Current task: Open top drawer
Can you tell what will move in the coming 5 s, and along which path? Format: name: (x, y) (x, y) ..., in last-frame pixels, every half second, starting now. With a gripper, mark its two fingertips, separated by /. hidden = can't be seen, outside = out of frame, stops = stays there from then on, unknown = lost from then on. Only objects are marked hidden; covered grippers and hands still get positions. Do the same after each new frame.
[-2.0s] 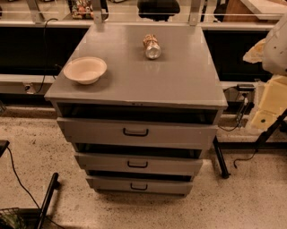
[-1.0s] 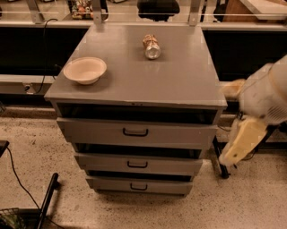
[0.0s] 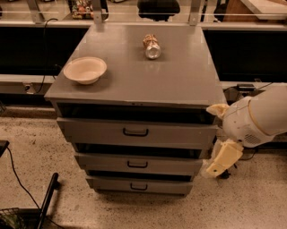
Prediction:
grey top drawer: (136, 127) (136, 127) (136, 127) (136, 127) (136, 127) (136, 127) (136, 127) (136, 127) (136, 129) (135, 138) (135, 141)
robot gripper with yellow fingers: (208, 110)/(205, 174) (196, 116)/(192, 180) (188, 118)/(185, 179) (182, 118)/(179, 175) (177, 121)/(175, 173) (179, 119)/(176, 169) (182, 116)/(178, 164) (178, 120)/(175, 155) (177, 124)/(174, 146) (174, 141)/(173, 153) (176, 131)/(177, 164)

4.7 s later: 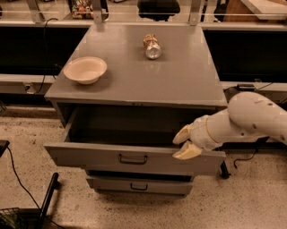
robot gripper with yellow fingers: (174, 142)/(174, 156) (177, 125)/(179, 168) (178, 118)/(180, 173) (180, 111)/(184, 164) (179, 115)/(181, 153) (177, 125)/(177, 143) (176, 139)/(177, 141) (177, 142)/(178, 145) (176, 145)/(178, 148) (176, 148)/(177, 151) (174, 150)/(176, 153)

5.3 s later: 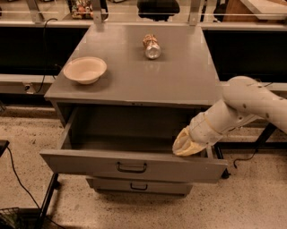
grey top drawer: (134, 145) (134, 146) (134, 147) (134, 147) (134, 147) (134, 148) (133, 152) (133, 155) stops
robot gripper with yellow fingers: (173, 150)/(175, 154) (172, 155)/(174, 159) (172, 153)/(174, 157) (163, 143)/(164, 146) (155, 141)/(157, 144) (150, 151)/(151, 154) (148, 161)/(149, 164) (149, 159)/(151, 162) (157, 149)/(158, 152) (165, 139)/(166, 142) (168, 131)/(169, 143)

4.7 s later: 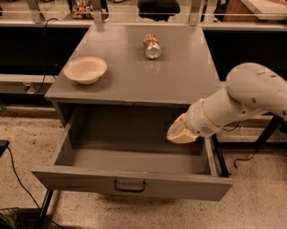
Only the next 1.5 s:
robot gripper with yellow fingers: (167, 136)/(169, 139) (169, 129)/(169, 145) (171, 121)/(169, 151) (172, 116)/(169, 154)

